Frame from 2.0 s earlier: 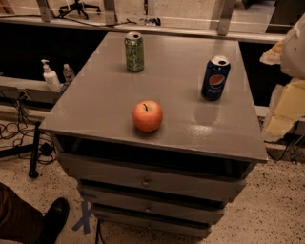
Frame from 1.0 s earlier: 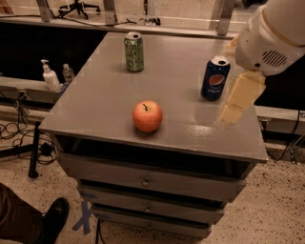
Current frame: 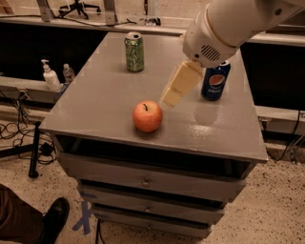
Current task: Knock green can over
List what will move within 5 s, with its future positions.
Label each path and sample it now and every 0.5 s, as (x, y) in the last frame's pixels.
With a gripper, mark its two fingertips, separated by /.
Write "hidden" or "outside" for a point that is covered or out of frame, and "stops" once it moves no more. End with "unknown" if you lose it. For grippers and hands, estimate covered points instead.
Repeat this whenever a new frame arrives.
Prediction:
green soda can: (134, 52) (134, 52) (134, 52) (134, 52) (134, 52) (134, 52) (134, 52) (136, 51) (140, 49) stops
robot gripper: (164, 105)/(180, 41) (160, 103)/(178, 42) (147, 96)/(167, 44) (132, 85)/(152, 44) (122, 73)/(139, 41) (120, 67)/(135, 39) (119, 61)/(132, 38) (123, 51)/(129, 42) (129, 47)/(132, 40) (129, 51)/(133, 41) (129, 56)/(133, 45)

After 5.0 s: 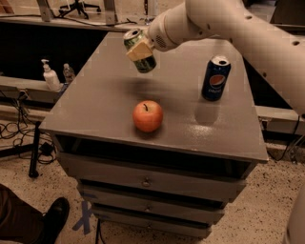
green soda can: (140, 51) (149, 61) (157, 72) (164, 81) (169, 86) (168, 87) stops
robot gripper: (129, 56)/(133, 45) (139, 68)/(143, 56) (150, 81)/(153, 67) (158, 91)/(161, 76) (162, 97)/(164, 81) (161, 98)/(164, 80) (159, 105)/(165, 74) (157, 106)/(163, 73) (156, 106)/(163, 73) (154, 103)/(162, 71) (158, 97)/(166, 64)

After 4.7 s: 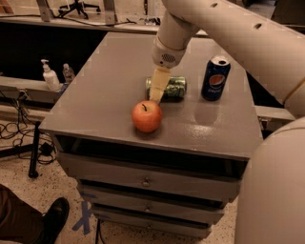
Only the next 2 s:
robot gripper: (153, 102)/(161, 70) (161, 94)/(168, 61) (176, 83)/(184, 51) (196, 77)/(209, 40) (217, 78)/(246, 30)

